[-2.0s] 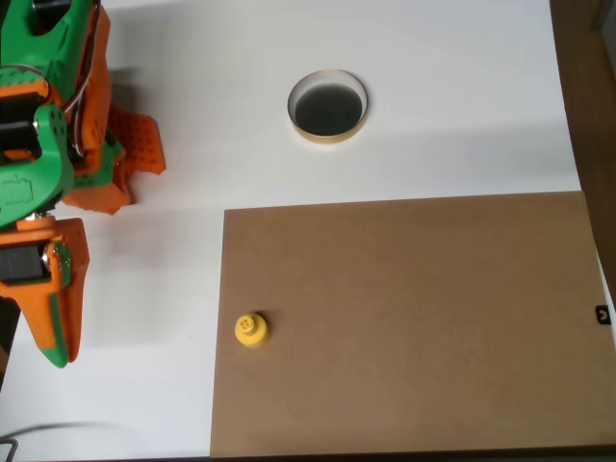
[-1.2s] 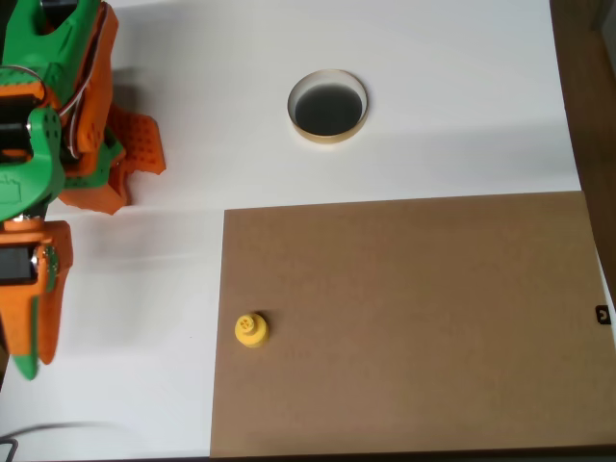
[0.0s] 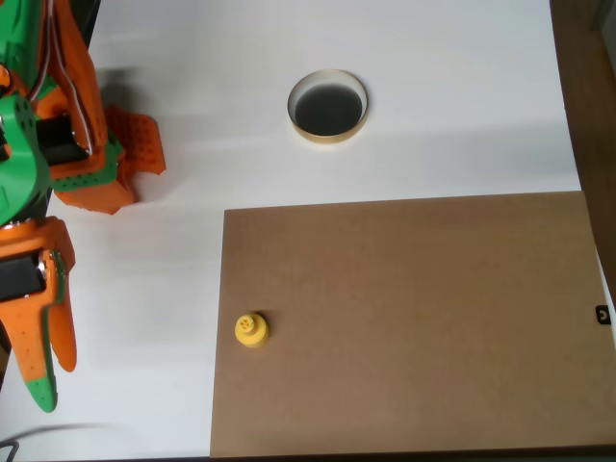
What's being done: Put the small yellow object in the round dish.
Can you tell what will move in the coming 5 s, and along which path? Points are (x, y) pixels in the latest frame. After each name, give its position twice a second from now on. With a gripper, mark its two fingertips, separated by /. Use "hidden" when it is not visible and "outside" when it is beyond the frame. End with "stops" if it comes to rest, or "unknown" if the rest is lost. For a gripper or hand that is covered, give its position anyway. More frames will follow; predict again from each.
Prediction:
small yellow bottle-shaped piece: (251, 330) (251, 330) (251, 330) (251, 330) (251, 330) hidden hidden hidden (281, 262) (303, 164) (315, 103)
gripper: (69, 377)/(53, 410) (115, 375)/(114, 415) (154, 365)/(169, 410) (202, 313)/(236, 353) (224, 304)/(260, 340) (231, 309)/(263, 344) (242, 324)/(268, 353) (240, 321)/(253, 335) (273, 262)/(290, 269) (305, 168)/(324, 166) (305, 98)/(322, 90)

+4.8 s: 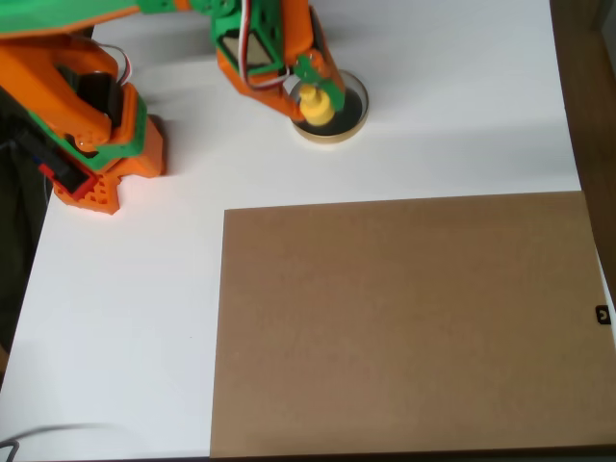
gripper: (308, 118)/(326, 113) (315, 87)/(332, 79) (306, 106)/(322, 100) (303, 105)/(331, 94) (301, 118)/(336, 101) (249, 195)/(291, 179) (175, 291)/(213, 294) (101, 370)/(114, 397) (42, 392)/(25, 424) (40, 379)/(10, 405) (40, 366)/(24, 377)

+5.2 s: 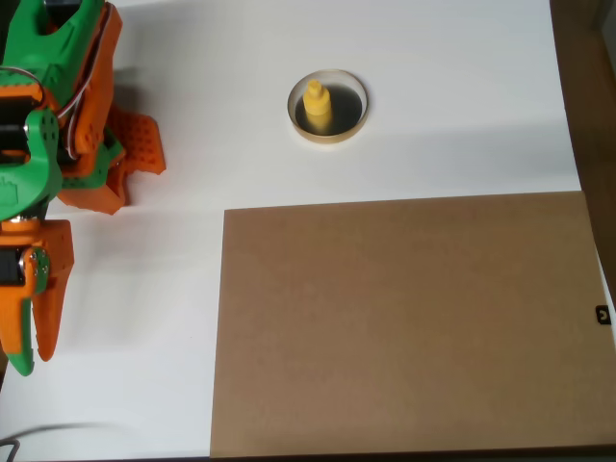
gripper: (42, 366)/(33, 373) (39, 366)/(39, 366) stops

